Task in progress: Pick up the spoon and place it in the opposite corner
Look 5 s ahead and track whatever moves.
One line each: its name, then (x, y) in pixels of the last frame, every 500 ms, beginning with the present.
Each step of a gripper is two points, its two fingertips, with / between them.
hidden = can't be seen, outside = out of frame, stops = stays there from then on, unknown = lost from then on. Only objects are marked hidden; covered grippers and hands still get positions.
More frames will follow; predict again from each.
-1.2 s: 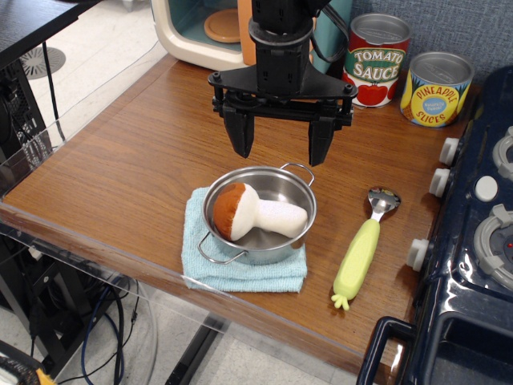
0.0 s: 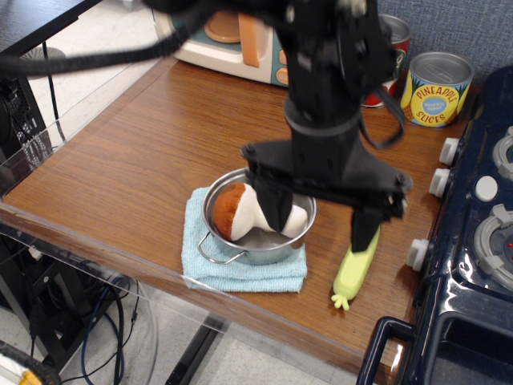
spoon with yellow-green handle: (363, 247) (363, 247) (363, 247) (361, 247) (360, 241) (369, 184) (304, 111) (228, 90) (180, 108) (170, 119) (168, 120)
black two-finger gripper: (278, 231)/(359, 251) (295, 272)/(370, 299) (310, 289)/(381, 317) (319, 294)/(365, 312) (326, 291)/(358, 304) (338, 235)/(374, 245) (286, 163)/(320, 164) (219, 136)/(250, 133) (176, 146)/(202, 143) (169, 154)/(197, 152) (159, 154)/(204, 151)

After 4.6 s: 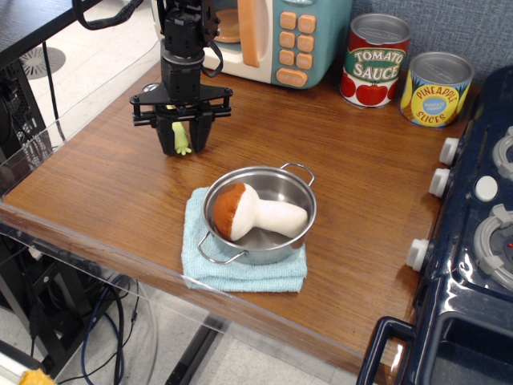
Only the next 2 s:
black two-finger gripper: (168, 155)/(198, 152) (156, 154)/(205, 150) (147, 125)/(204, 119) (146, 122)/(203, 116) (146, 120)/(203, 114)

